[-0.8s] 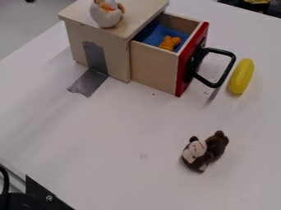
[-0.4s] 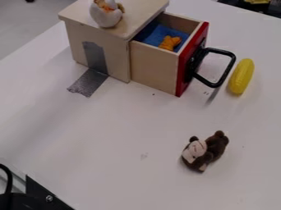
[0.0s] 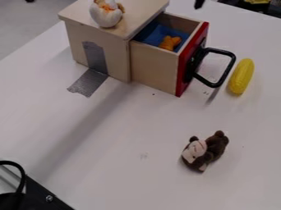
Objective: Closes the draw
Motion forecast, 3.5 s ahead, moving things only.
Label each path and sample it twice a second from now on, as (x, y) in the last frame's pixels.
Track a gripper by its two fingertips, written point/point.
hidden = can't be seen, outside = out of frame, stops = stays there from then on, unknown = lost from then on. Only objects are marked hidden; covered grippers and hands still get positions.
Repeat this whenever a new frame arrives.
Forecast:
wooden drawer with red front: (176, 54) (176, 54) (176, 54) (176, 54) (170, 53) (163, 49) (151, 47) (146, 46)
black robot gripper: outside outside outside (199, 78)/(227, 90) (205, 84)/(214, 88) (195, 78)/(204, 82) (172, 71)/(180, 74) (159, 63)/(170, 68)

